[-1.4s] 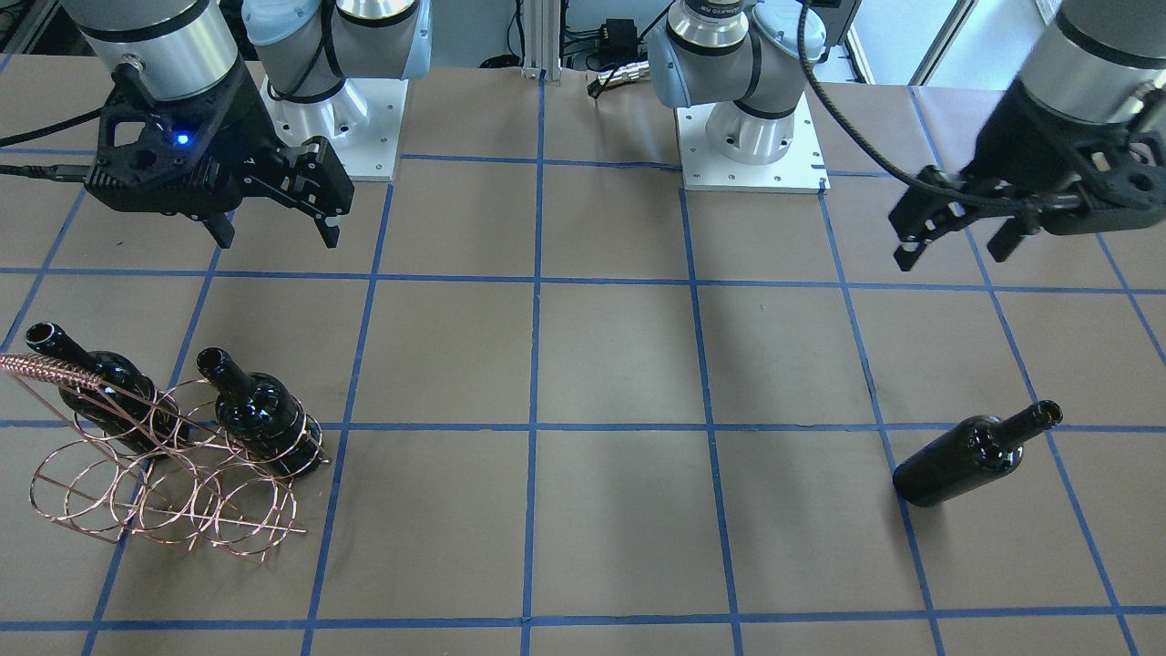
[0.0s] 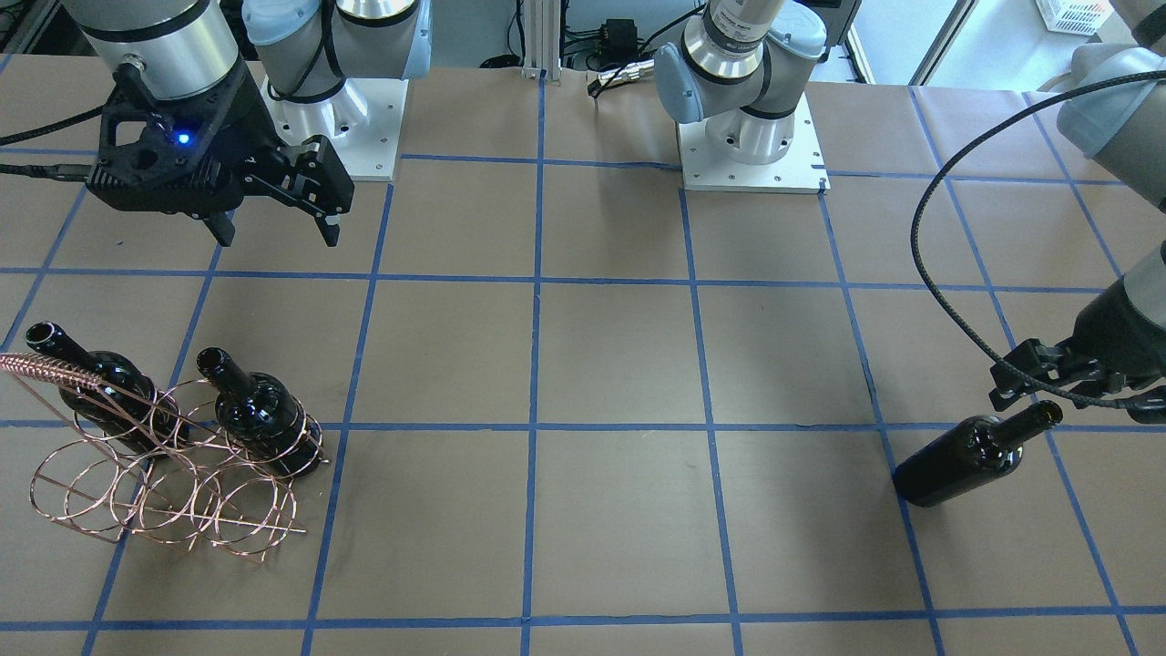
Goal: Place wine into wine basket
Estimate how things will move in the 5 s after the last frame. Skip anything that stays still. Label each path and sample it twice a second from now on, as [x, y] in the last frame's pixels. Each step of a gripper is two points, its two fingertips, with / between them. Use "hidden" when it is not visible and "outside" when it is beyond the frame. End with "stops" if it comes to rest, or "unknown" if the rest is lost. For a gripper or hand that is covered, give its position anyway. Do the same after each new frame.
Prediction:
dark wine bottle: [967, 457] [967, 457] [967, 457] [967, 457] [967, 457] [914, 437] [812, 398] [722, 365] [639, 338] [591, 319] [565, 303]
robot's left gripper: [1071, 402]/[995, 405] [1065, 414]/[1000, 416] [1066, 429]/[1003, 431] [1058, 432]/[1003, 434] [1039, 434]/[1011, 435] [1029, 417]/[1002, 417] [881, 356]/[851, 357] [758, 325]/[728, 327] [661, 292]/[632, 296] [600, 278]/[573, 282] [583, 266]/[557, 271]

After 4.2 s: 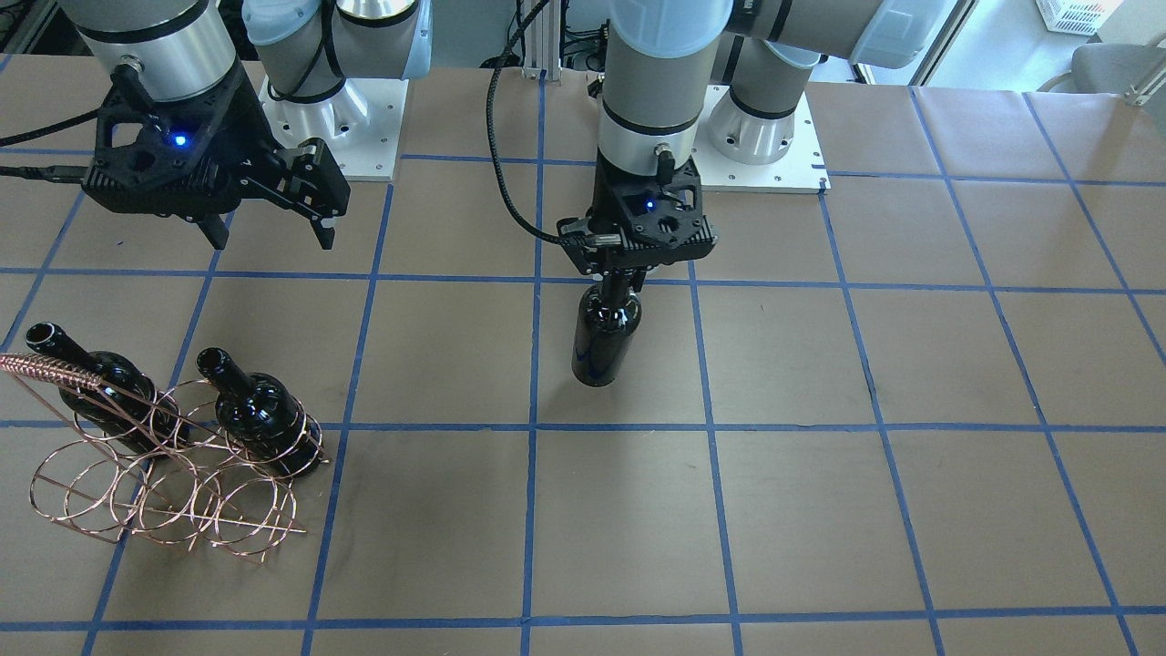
dark wine bottle: [607, 328] [581, 313] [564, 302] stops
robot's left gripper: [634, 288]/[606, 292] [590, 273]/[564, 277] [583, 266]/[557, 271] [583, 266]/[557, 272] [581, 266]/[556, 271] [589, 264]/[547, 273] [641, 273]/[564, 280] [781, 296]/[698, 297] [896, 219]/[803, 217] [885, 198]/[795, 194] [880, 196]/[790, 190]
robot's right gripper: [327, 243]/[229, 243] [327, 243]/[228, 243] [327, 243]/[229, 243] [329, 242]/[231, 242] [324, 238]/[225, 237] [323, 224]/[221, 228] [328, 218]/[227, 223] [414, 208]/[316, 212] [553, 210]/[467, 214] [599, 219]/[519, 224] [599, 237]/[524, 241]

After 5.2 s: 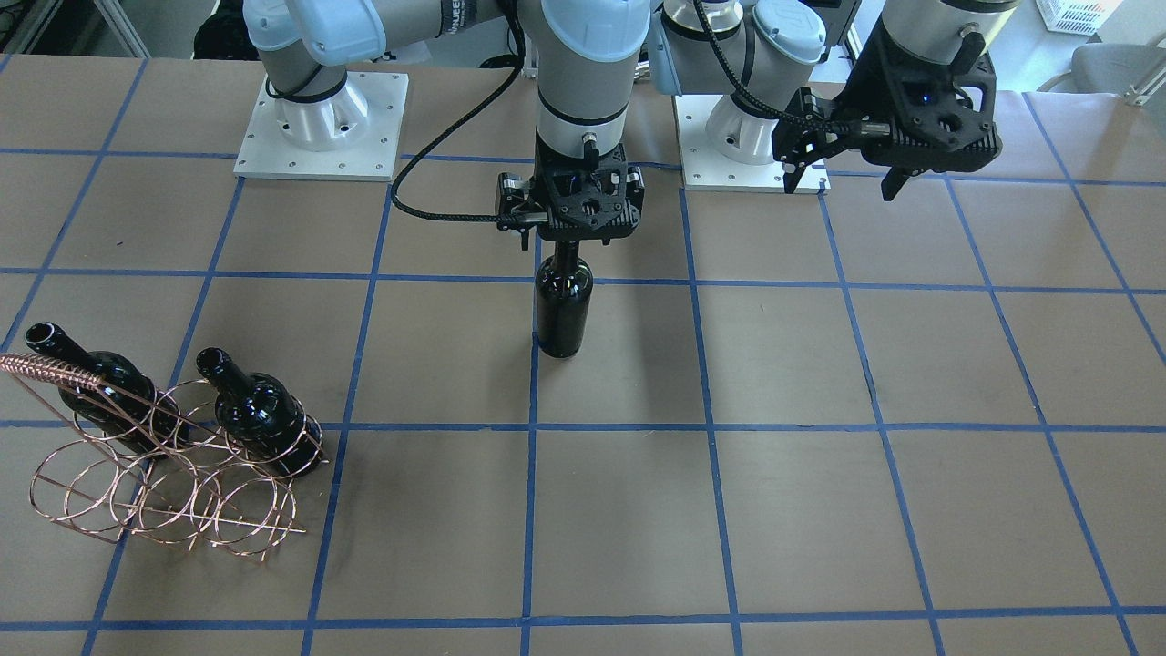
robot's right gripper: [600, 239]/[527, 244] [601, 241]/[534, 246] [596, 242]/[544, 246] [587, 244]/[555, 247] [581, 245]/[572, 246] [589, 241]/[566, 243] [615, 236]/[544, 242] [617, 242]/[549, 249] [600, 246]/[565, 249] [597, 246]/[572, 249] [587, 250]/[561, 252]

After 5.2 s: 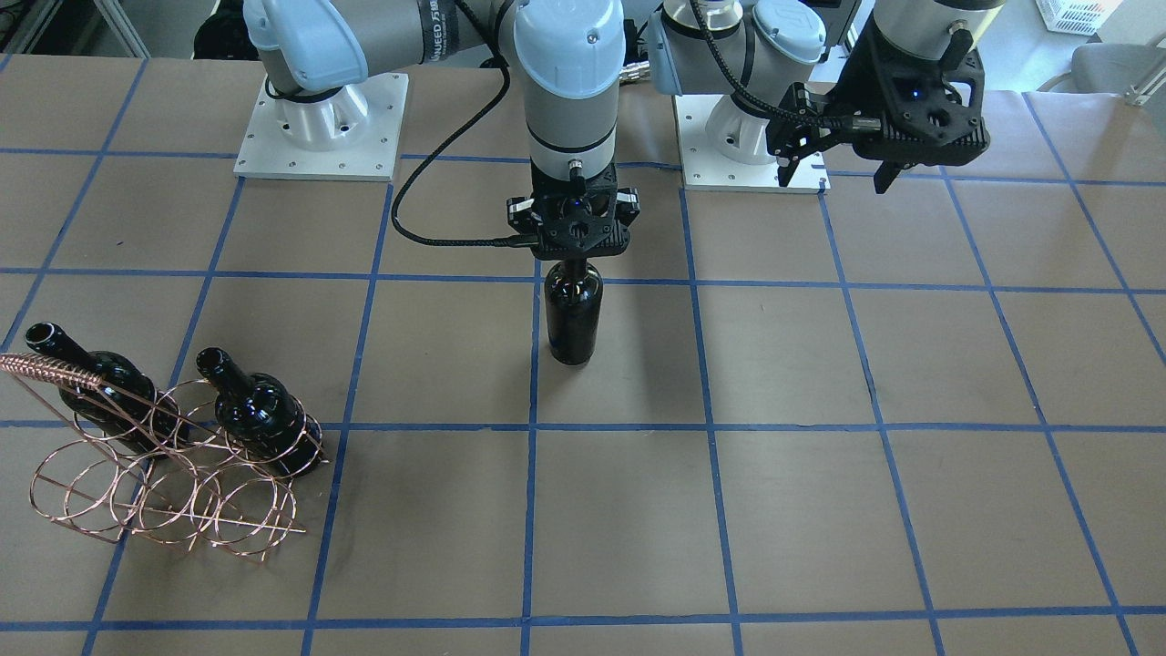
dark wine bottle: [574, 306] [479, 308] [392, 303] [320, 282] [259, 293] [202, 320] [145, 348] [137, 360] [138, 370] [139, 379] [146, 380]
robot's right gripper: [578, 253]/[553, 255] [509, 254]/[481, 256] [386, 231]/[355, 234] [271, 199]/[238, 203] [162, 191]/[126, 196] [124, 230]/[87, 236] [109, 274]/[70, 281] [100, 296]/[61, 304] [105, 312]/[67, 320] [111, 311]/[73, 319] [115, 303]/[78, 311]

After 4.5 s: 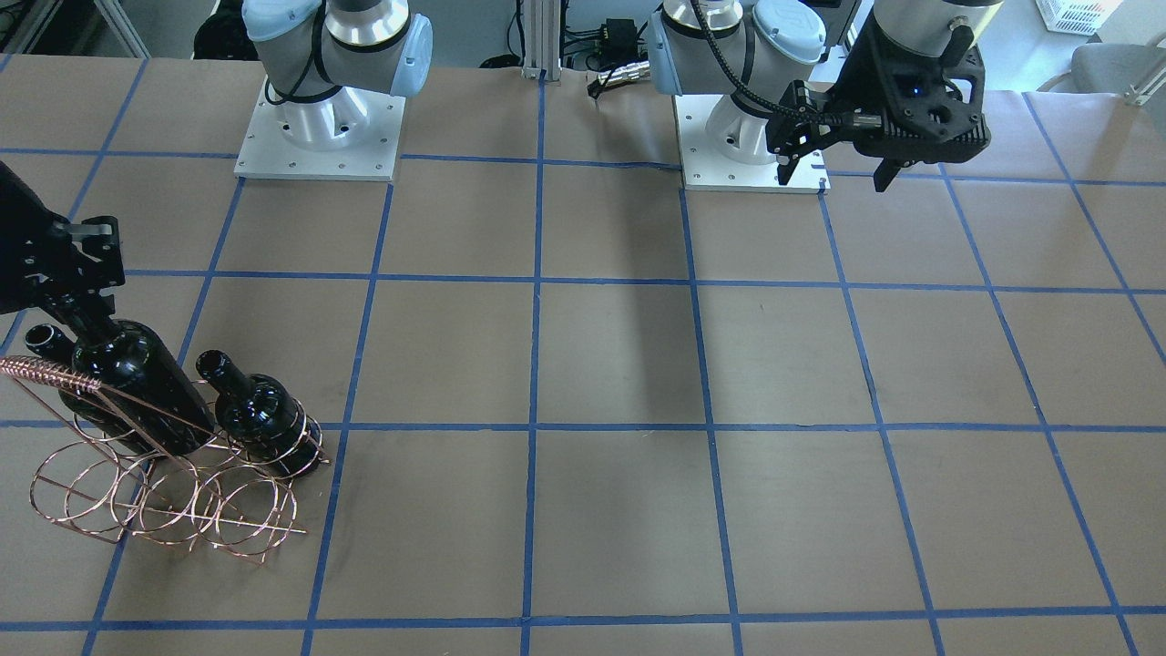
dark wine bottle: [138, 379] [146, 380] [153, 380] [158, 383] [160, 388] [162, 393] [168, 402] [175, 410] stops
dark wine bottle: [262, 415] [262, 415] [262, 415] [262, 415] [262, 415] [262, 415] [265, 432] [268, 448] [268, 444] stops
robot's right gripper: [110, 311]/[73, 319] [115, 303]/[78, 311] [122, 313]/[86, 321] [132, 333]/[97, 342] [139, 346]/[105, 355] [145, 352]/[112, 361] [156, 364]/[124, 372] [161, 364]/[128, 372] [172, 328]/[74, 351] [159, 246]/[44, 255] [267, 203]/[156, 203]

